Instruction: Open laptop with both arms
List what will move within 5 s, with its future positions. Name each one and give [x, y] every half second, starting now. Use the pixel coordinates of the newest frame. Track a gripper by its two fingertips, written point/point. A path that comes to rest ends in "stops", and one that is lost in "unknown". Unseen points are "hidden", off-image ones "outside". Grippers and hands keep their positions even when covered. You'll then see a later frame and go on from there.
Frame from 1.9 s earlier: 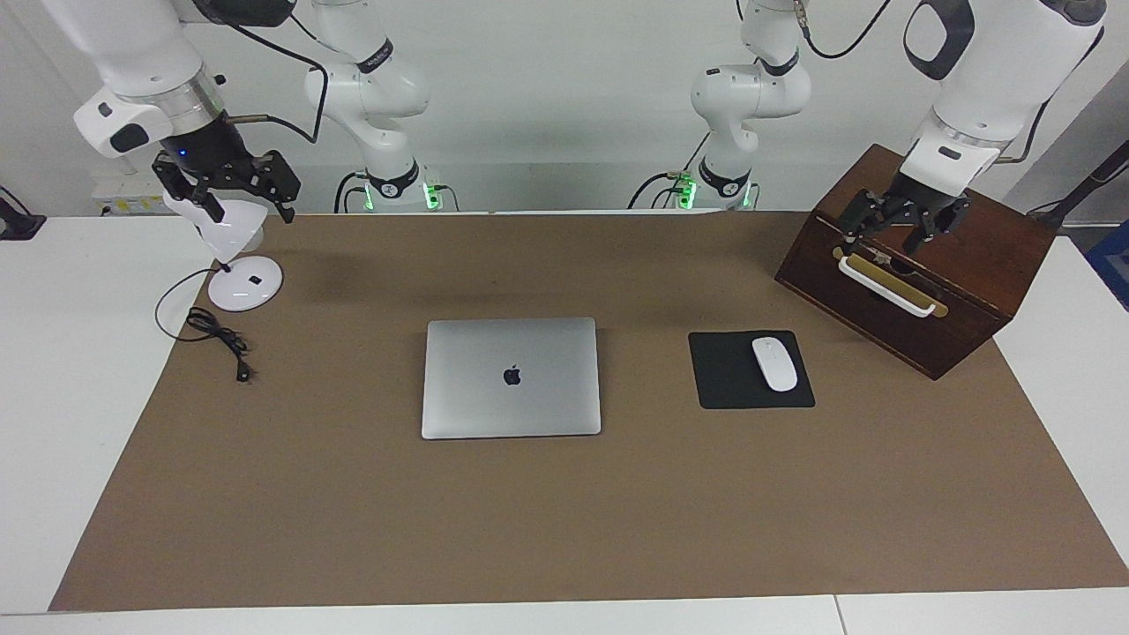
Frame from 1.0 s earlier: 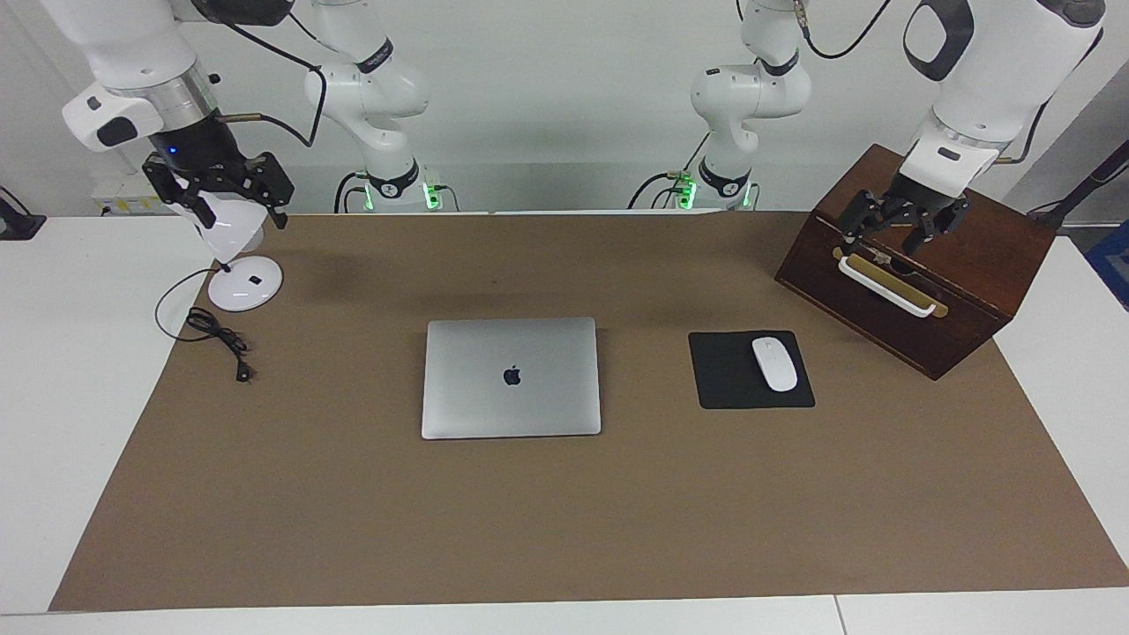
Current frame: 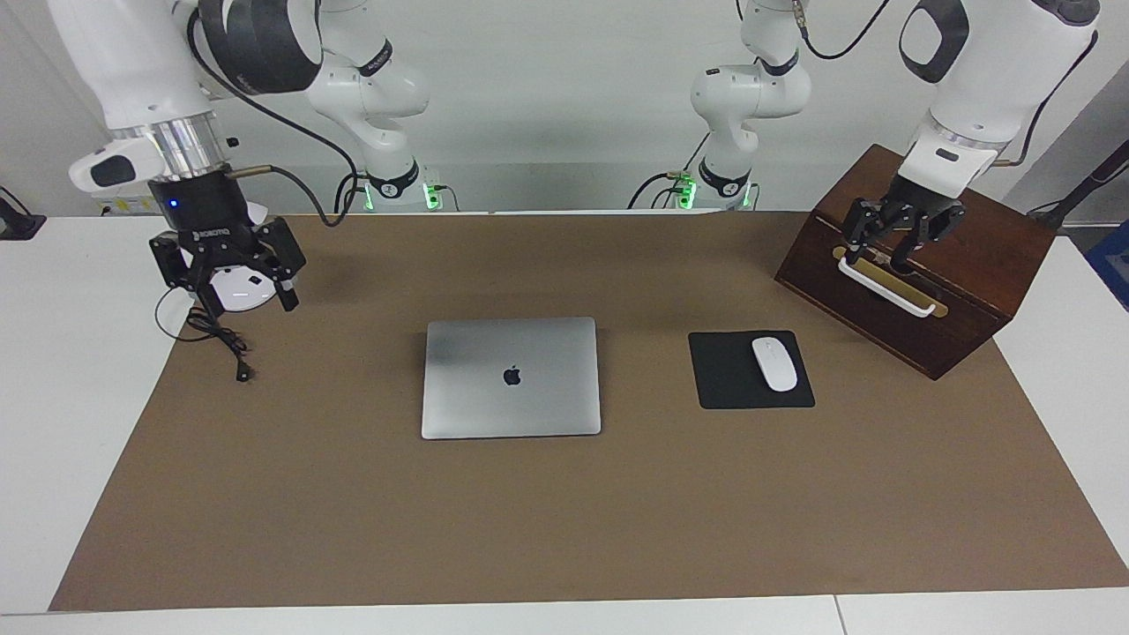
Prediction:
robot's left gripper: [853, 258]/[900, 256] [873, 267]/[873, 266] [817, 294]/[818, 294] [758, 302]/[758, 302] [713, 298]/[713, 298] [666, 301]/[667, 301] [625, 309]/[625, 309] [604, 316]/[605, 316] [594, 326]/[594, 326] [589, 336]/[589, 337] [587, 343]/[587, 343]
robot's right gripper: [218, 313]/[288, 307] [282, 359]/[329, 352] [343, 341]/[373, 340] [416, 310]/[443, 314] [438, 300]/[466, 307] [451, 285]/[481, 290] [450, 288]/[480, 295] [457, 291]/[487, 297] [453, 303]/[482, 311] [455, 306]/[477, 318] [457, 308]/[476, 322]

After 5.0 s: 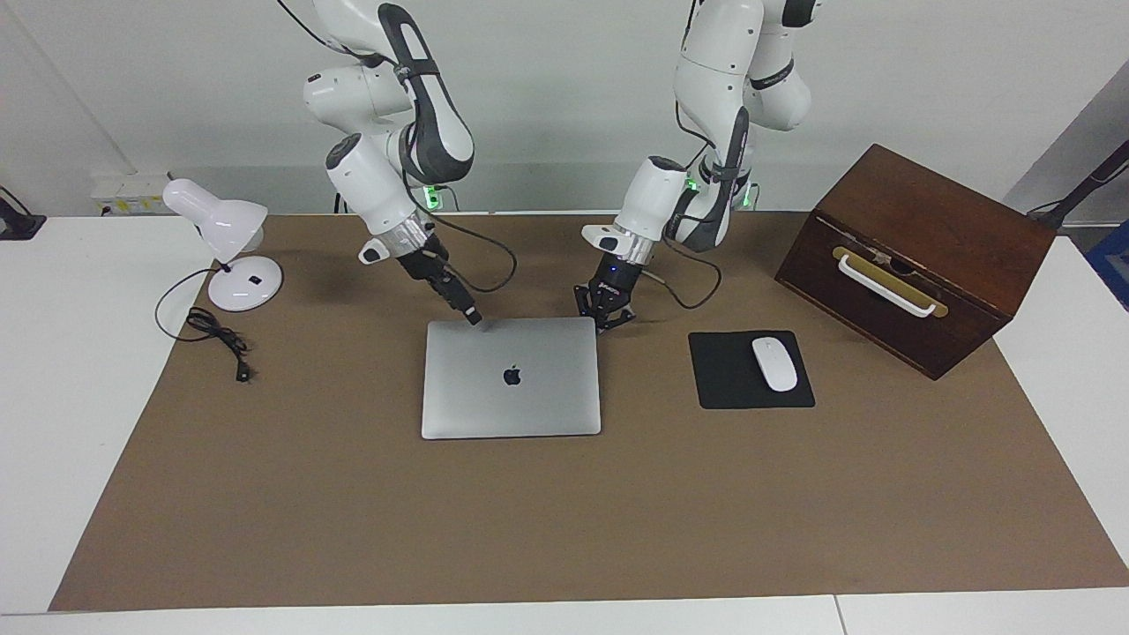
robot's right gripper: [457, 308]/[476, 322] [453, 321]/[469, 337] [455, 323]/[470, 340] [458, 328]/[473, 344] [463, 335]/[477, 351] [472, 348]/[485, 361] [466, 372]/[478, 385] [431, 395]/[439, 408] [447, 393]/[457, 406] [464, 330]/[470, 324] [252, 308]/[287, 283]

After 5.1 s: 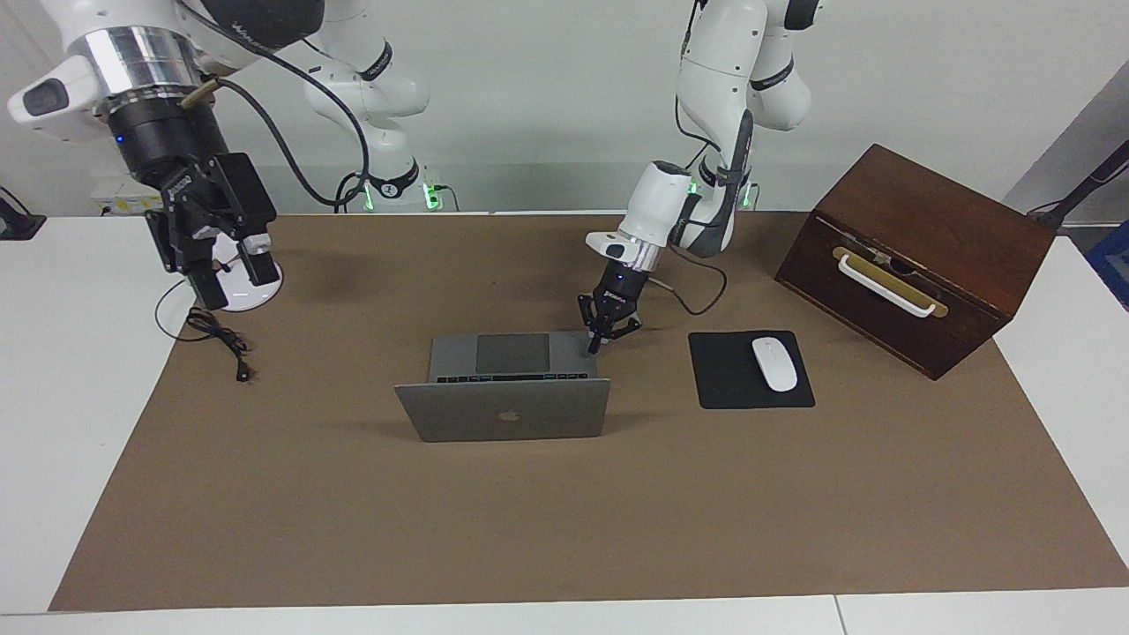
robot's left gripper: [592, 354]/[593, 354] [610, 349]/[610, 349] [633, 333]/[633, 333] [680, 313]/[680, 313] [743, 289]/[743, 289] [766, 270]/[800, 275] [803, 266]/[859, 269] [835, 250]/[892, 251] [846, 248]/[905, 249] [842, 256]/[899, 257] [841, 255]/[898, 256]
robot's right gripper: [221, 308]/[268, 284] [234, 244]/[304, 241] [283, 233]/[343, 237] [270, 262]/[326, 269] [220, 254]/[280, 259] [219, 233]/[280, 238] [224, 233]/[285, 238] [232, 231]/[292, 235] stops

